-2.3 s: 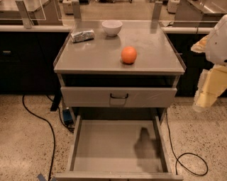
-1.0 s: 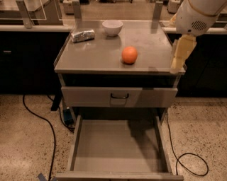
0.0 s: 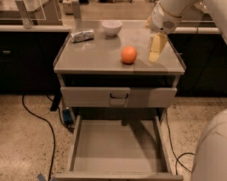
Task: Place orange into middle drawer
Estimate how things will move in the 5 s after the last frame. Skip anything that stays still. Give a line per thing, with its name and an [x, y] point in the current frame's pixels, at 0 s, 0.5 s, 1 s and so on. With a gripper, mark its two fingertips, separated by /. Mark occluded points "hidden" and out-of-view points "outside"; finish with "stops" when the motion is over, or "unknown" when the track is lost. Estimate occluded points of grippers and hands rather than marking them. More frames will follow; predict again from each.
robot gripper with yellow fingers: [151, 64]/[145, 25] [147, 63]/[141, 25] [145, 63]/[137, 29] [142, 66]/[134, 34] [135, 66]/[128, 35] [129, 65]/[122, 35] [131, 67]/[124, 37] [129, 66]/[124, 40] [127, 63]/[124, 47] stops

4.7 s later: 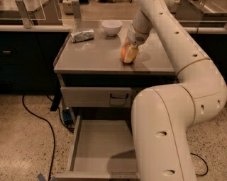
orange: [129, 54] [129, 54] [129, 49] [130, 41] [132, 34] [132, 32] [127, 39] [127, 42] [126, 50] [133, 75] [134, 104]
robot gripper with yellow fingers: [127, 62]/[124, 48] [127, 62]/[124, 48] [127, 56]/[124, 42] [128, 49]/[125, 34] [130, 43]/[127, 25] [130, 42]/[127, 22] [125, 50]/[121, 28] [125, 53]/[121, 31] [123, 61]/[119, 39] [130, 86]/[127, 63] [130, 115]/[128, 93]

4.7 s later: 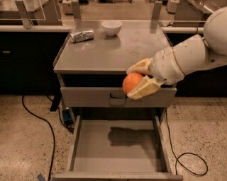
orange: [134, 84] [134, 114] [133, 124] [126, 128] [118, 134] [113, 140] [115, 147] [114, 147] [113, 145] [112, 144] [114, 148]
robot gripper with yellow fingers: [131, 96]/[128, 72] [130, 125]/[128, 103] [129, 134]/[128, 113] [122, 138]/[122, 117] [113, 143]/[115, 124] [108, 149]/[111, 131] [109, 156]/[113, 139] [108, 155]/[113, 138] [107, 152]/[112, 137] [106, 151]/[112, 137] [108, 153]/[115, 141]

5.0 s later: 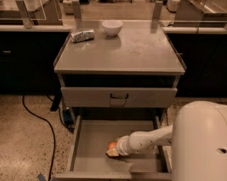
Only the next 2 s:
robot gripper with yellow fingers: [108, 153]/[115, 141] [108, 154]/[116, 141] [107, 156]/[118, 139] [106, 159]/[120, 138] [105, 163]/[123, 136]

